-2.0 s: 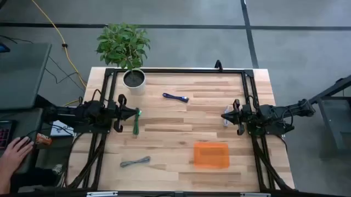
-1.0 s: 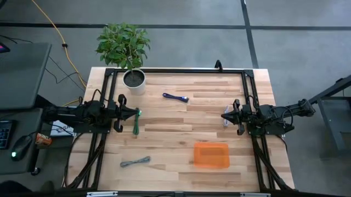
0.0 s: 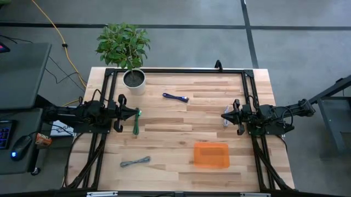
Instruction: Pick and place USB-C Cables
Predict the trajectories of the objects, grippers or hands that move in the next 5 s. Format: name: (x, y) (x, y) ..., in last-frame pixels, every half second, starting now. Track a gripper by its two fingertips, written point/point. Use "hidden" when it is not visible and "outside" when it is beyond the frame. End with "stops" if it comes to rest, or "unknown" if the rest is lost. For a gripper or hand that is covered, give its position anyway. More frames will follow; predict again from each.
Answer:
robot's left gripper: (138, 112)/(138, 112) (138, 112)/(138, 112) (138, 112)/(138, 112) (138, 112)/(138, 112) (138, 112)/(138, 112) (138, 112)/(138, 112) (138, 112)/(138, 112) (138, 112)/(138, 112) (138, 112)/(138, 112) (138, 112)/(138, 112) (133, 103)/(133, 105)

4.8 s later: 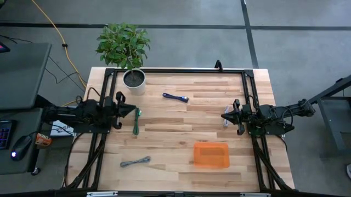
green coiled cable: (137, 121) (137, 121) (137, 121) (137, 121) (137, 121) (137, 121) (137, 121) (141, 117) (150, 110) (155, 108) (154, 108)
robot's left gripper: (135, 107)/(135, 107) (136, 90)/(138, 97) (132, 103)/(136, 109) (130, 118)/(136, 122) (132, 120)/(138, 124) (134, 120)/(140, 124) (134, 120)/(139, 123) (138, 119)/(138, 120) (159, 106)/(159, 106) (155, 109)/(155, 109) (157, 110)/(157, 110)

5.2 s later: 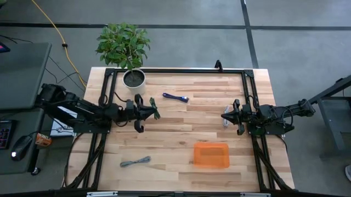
green coiled cable: (155, 108) (156, 112) (155, 113) (155, 113) (166, 116) (176, 119) (187, 122) stops
robot's left gripper: (157, 108)/(157, 108) (158, 113)/(158, 113) (158, 115)/(158, 115) (158, 114)/(158, 114) (166, 115)/(166, 115) (177, 116)/(177, 116) (189, 122)/(189, 122) (188, 122)/(188, 122) stops
robot's right gripper: (221, 115)/(221, 115) (221, 115)/(221, 115) (231, 109)/(231, 109) (221, 104)/(221, 104) (205, 106)/(205, 105) (195, 114)/(195, 107) (187, 119)/(187, 111) (188, 120)/(188, 112) (187, 125)/(186, 117) (183, 126)/(182, 119) (183, 127)/(182, 119)

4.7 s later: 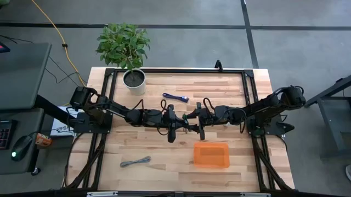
green coiled cable: (186, 124) (186, 124) (186, 124) (186, 124) (186, 124) (189, 122) (202, 117) (210, 116) stops
robot's left gripper: (188, 124)/(188, 124) (188, 125)/(188, 125) (188, 125)/(188, 125) (188, 125)/(188, 125) (188, 124)/(188, 126) (183, 119)/(184, 125) (160, 105)/(161, 113) (155, 107)/(156, 115) stops
robot's right gripper: (183, 127)/(182, 119) (183, 127)/(182, 119) (183, 127)/(182, 119) (183, 125)/(182, 120) (183, 123)/(183, 122) (184, 122)/(184, 122) (199, 116)/(199, 116) (208, 114)/(208, 114) stops

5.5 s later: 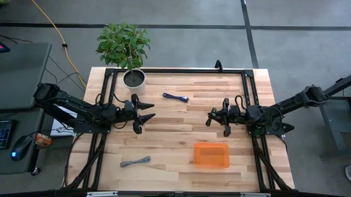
green coiled cable: (211, 116) (209, 121) (206, 125) (207, 142) hidden hidden hidden hidden hidden (211, 157) (211, 157)
robot's right gripper: (208, 115)/(208, 115) (208, 116)/(208, 116) (203, 122)/(203, 122) (205, 145)/(205, 145) (207, 152)/(207, 152) (207, 153)/(207, 153) (208, 154)/(208, 153) (207, 156)/(209, 152) (212, 158)/(213, 150) (226, 142)/(229, 135) (208, 129)/(208, 121)

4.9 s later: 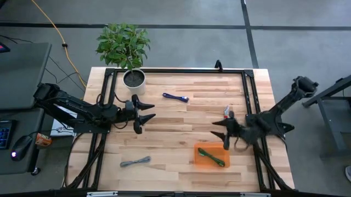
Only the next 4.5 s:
robot's right gripper: (210, 131)/(212, 123) (207, 121)/(206, 113) (206, 118)/(206, 109) (206, 117)/(206, 109) (212, 106)/(218, 103) (221, 112)/(227, 110) (222, 113)/(229, 111) (223, 114)/(230, 113) (221, 114)/(227, 113) (223, 113)/(224, 113)

